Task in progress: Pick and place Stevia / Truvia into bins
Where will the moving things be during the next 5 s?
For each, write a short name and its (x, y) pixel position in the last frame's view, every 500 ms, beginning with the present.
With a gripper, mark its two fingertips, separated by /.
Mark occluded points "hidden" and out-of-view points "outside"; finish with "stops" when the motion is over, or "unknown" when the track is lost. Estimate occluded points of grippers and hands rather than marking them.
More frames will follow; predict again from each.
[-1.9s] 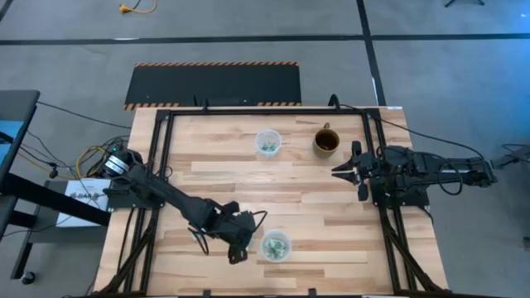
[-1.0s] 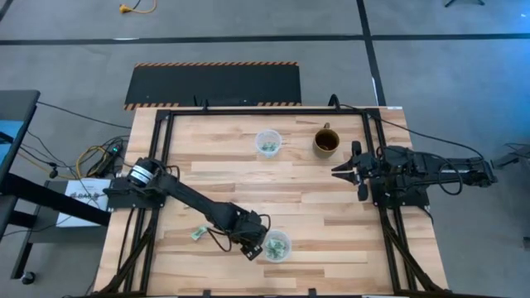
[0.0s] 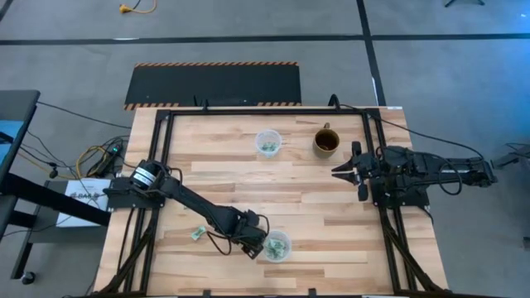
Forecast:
robot's left gripper: (240, 232)/(248, 241) (235, 225)/(243, 234) (233, 217)/(241, 225) (234, 215)/(242, 224) (236, 210)/(242, 220) (240, 212)/(242, 224) (243, 220)/(240, 233) (242, 219)/(239, 232) (241, 220)/(239, 232) (242, 223)/(242, 224) (253, 200)/(253, 201)

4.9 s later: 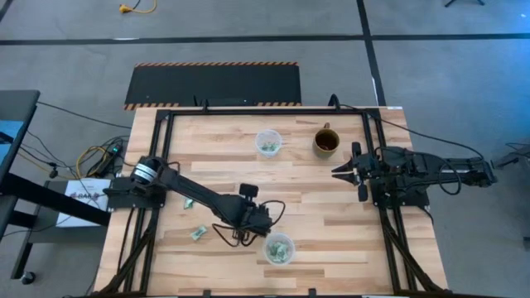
robot's left gripper: (250, 209)/(250, 209) (268, 167)/(268, 167) (269, 135)/(269, 135) (268, 142)/(269, 143) (267, 147)/(268, 152) (227, 173)/(230, 179) (200, 184)/(205, 189) (193, 201)/(198, 205) (184, 204)/(189, 207) (186, 204)/(191, 207) (185, 198)/(194, 204)

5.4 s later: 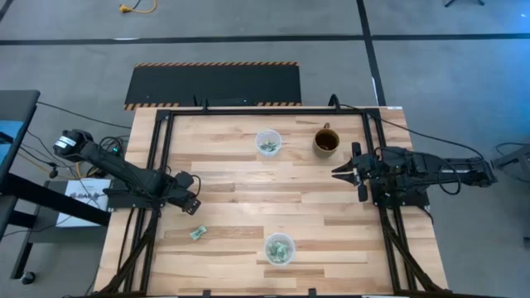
robot's left gripper: (184, 195)/(193, 202) (182, 194)/(190, 202) (184, 196)/(189, 204) (192, 199)/(192, 200) (235, 201)/(235, 202) (267, 226)/(267, 227) (275, 238)/(275, 239) (277, 249)/(276, 250) (280, 249)/(278, 255) (255, 245)/(254, 255) (219, 219)/(222, 228)

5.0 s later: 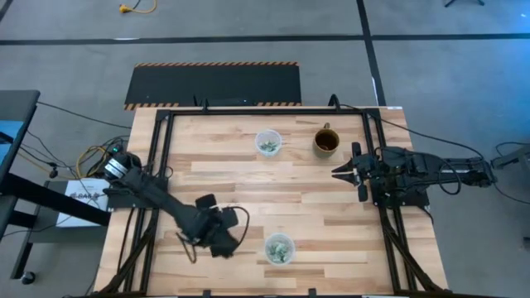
green sweetener packet: hidden hidden hidden hidden hidden hidden hidden hidden hidden (248, 228) (262, 234)
robot's left gripper: (219, 219)/(222, 228) (202, 218)/(207, 226) (204, 228)/(206, 231) (199, 232)/(204, 238) (196, 225)/(203, 234) (193, 226)/(200, 236) (195, 227)/(200, 236) (200, 229)/(200, 229) (206, 226)/(206, 226) (234, 223)/(234, 223) (266, 228)/(266, 228)

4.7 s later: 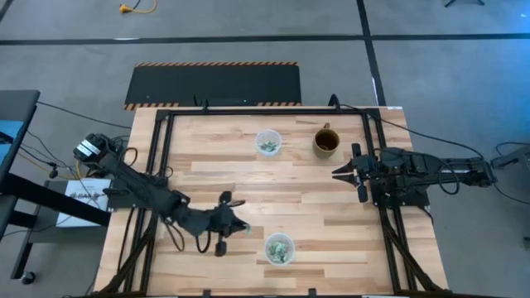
green sweetener packet: (248, 228) (271, 238) (276, 249) stops
robot's left gripper: (250, 225)/(250, 225) (271, 236)/(271, 236) (276, 249)/(276, 249) (277, 247)/(275, 251) (281, 250)/(278, 257) (281, 235)/(281, 235) (255, 182)/(255, 182) (207, 150)/(207, 150) (182, 147)/(182, 147) (181, 149)/(181, 149) (194, 159)/(194, 159)
robot's right gripper: (332, 177)/(332, 174) (332, 177)/(332, 174) (332, 177)/(332, 174) (332, 177)/(332, 174) (332, 177)/(332, 174) (332, 177)/(332, 174) (332, 176)/(331, 173) (352, 159)/(351, 155) (381, 147)/(380, 146) (362, 152)/(362, 152) (349, 157)/(349, 157)

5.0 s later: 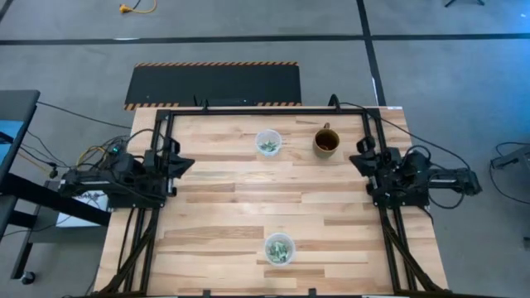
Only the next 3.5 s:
robot's left gripper: (194, 159)/(194, 159) (202, 163)/(202, 163) (207, 170)/(207, 170) stops
robot's right gripper: (349, 157)/(349, 157) (335, 166)/(335, 166) (330, 173)/(330, 172) stops

